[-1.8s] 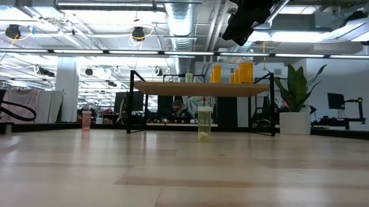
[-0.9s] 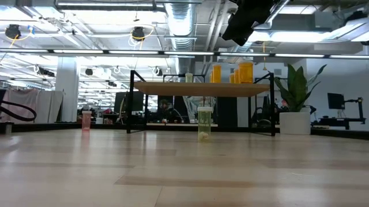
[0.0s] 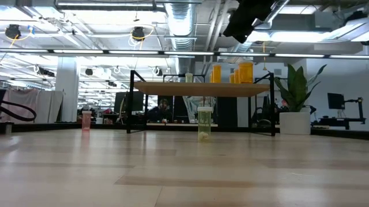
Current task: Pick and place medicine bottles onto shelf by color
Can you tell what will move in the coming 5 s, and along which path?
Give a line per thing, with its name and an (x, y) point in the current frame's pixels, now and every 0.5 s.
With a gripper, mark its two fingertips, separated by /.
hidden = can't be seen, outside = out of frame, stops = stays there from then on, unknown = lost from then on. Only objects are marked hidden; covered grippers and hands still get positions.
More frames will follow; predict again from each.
pale green medicine bottle: hidden (27, 20) (86, 38) (145, 55) (145, 64) (145, 67) (145, 69) stops
robot's left gripper: outside outside (118, 41)/(122, 37) (139, 49)/(143, 46) (141, 58)/(143, 55) (142, 60)/(143, 57) (142, 61)/(143, 59) (142, 62)/(143, 59) (148, 58)/(149, 56) (136, 22)/(138, 16) (120, 19)/(122, 12)
robot's right gripper: (233, 21)/(226, 34) outside/(248, 10) (254, 4)/(247, 15) (228, 13)/(226, 22) (213, 16)/(213, 25) (213, 16)/(213, 25) (213, 16)/(213, 26) (213, 16)/(214, 26) (213, 16)/(214, 26) (196, 2)/(197, 12) (156, 35)/(161, 44)

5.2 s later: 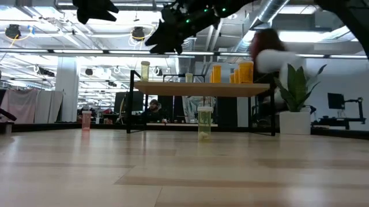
pale green medicine bottle: (145, 71) (145, 71) (145, 71) (145, 71) (145, 71) (164, 63) (183, 55) (187, 60) (187, 70) (187, 77) (188, 77)
robot's right gripper: (147, 43)/(152, 51) (142, 53)/(147, 60) (142, 61)/(147, 67) (141, 60)/(146, 66) (142, 61)/(146, 65) (143, 59)/(146, 62) (175, 42)/(176, 46) (187, 48)/(189, 52) (185, 61)/(187, 63) (183, 68)/(185, 70) (184, 68)/(187, 70)

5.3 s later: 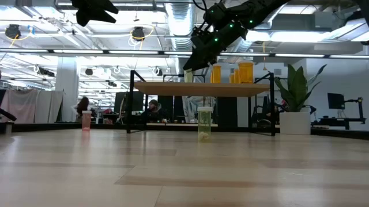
robot's left gripper: (116, 22)/(118, 14) (116, 22)/(118, 14) (116, 22)/(118, 14) (116, 22)/(118, 14) (116, 22)/(118, 14) (116, 21)/(118, 13) (117, 19)/(118, 11) (115, 14)/(113, 4) (114, 16)/(113, 4) (113, 19)/(112, 8) (113, 19)/(112, 8)
robot's right gripper: (184, 68)/(187, 70) (184, 68)/(187, 70) (184, 68)/(187, 70) (184, 68)/(187, 70) (184, 68)/(187, 71) (183, 68)/(187, 71) (187, 52)/(191, 58) (238, 1)/(238, 18) (246, 24)/(245, 40) (216, 58)/(218, 73) (202, 85)/(206, 93)

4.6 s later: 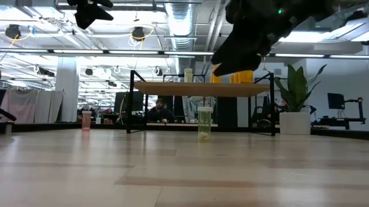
green medicine bottle with pills: (205, 124) (205, 124) (205, 124) (205, 124) (203, 122) (199, 111) (194, 90) (190, 69) (189, 70) stops
robot's right gripper: (214, 61)/(217, 74) (202, 92)/(205, 99) (200, 105)/(204, 110) (202, 109)/(206, 112) (204, 111)/(207, 113) (194, 81)/(197, 85) (186, 38)/(190, 42) (188, 58)/(192, 62) (188, 62)/(192, 65) (188, 62)/(193, 65) (185, 66)/(190, 69)

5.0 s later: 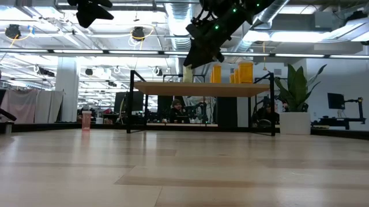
robot's left gripper: (113, 18)/(112, 8) (112, 19)/(111, 9) (112, 19)/(111, 9) (113, 19)/(111, 8) (107, 52)/(112, 48) (84, 89)/(94, 88) (77, 108)/(92, 109) (80, 115)/(93, 116) stops
robot's right gripper: (185, 66)/(190, 69) (186, 67)/(191, 70) (186, 67)/(191, 71) (188, 55)/(196, 60) (222, 9)/(225, 20) outside outside/(304, 7) outside/(303, 7) outside/(299, 11) stops

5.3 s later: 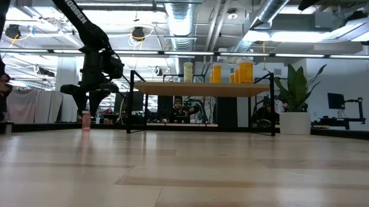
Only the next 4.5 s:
pink medicine bottle: (86, 121) (85, 120) (83, 120) (83, 120) (84, 106) (94, 82) (116, 73) (139, 64) (147, 67) (148, 69)
robot's left gripper: (82, 115)/(91, 115) (82, 115)/(88, 115) (79, 115)/(86, 115) (80, 115)/(86, 115) (83, 105)/(88, 105) (95, 61)/(99, 60) (127, 39)/(131, 35) (141, 56)/(145, 53) (143, 63)/(146, 60) (144, 65)/(147, 63)
robot's right gripper: outside/(300, 11) outside/(300, 11) outside/(300, 11) outside/(300, 11) outside/(300, 11) outside/(299, 10) outside/(293, 13) outside/(283, 10) stops

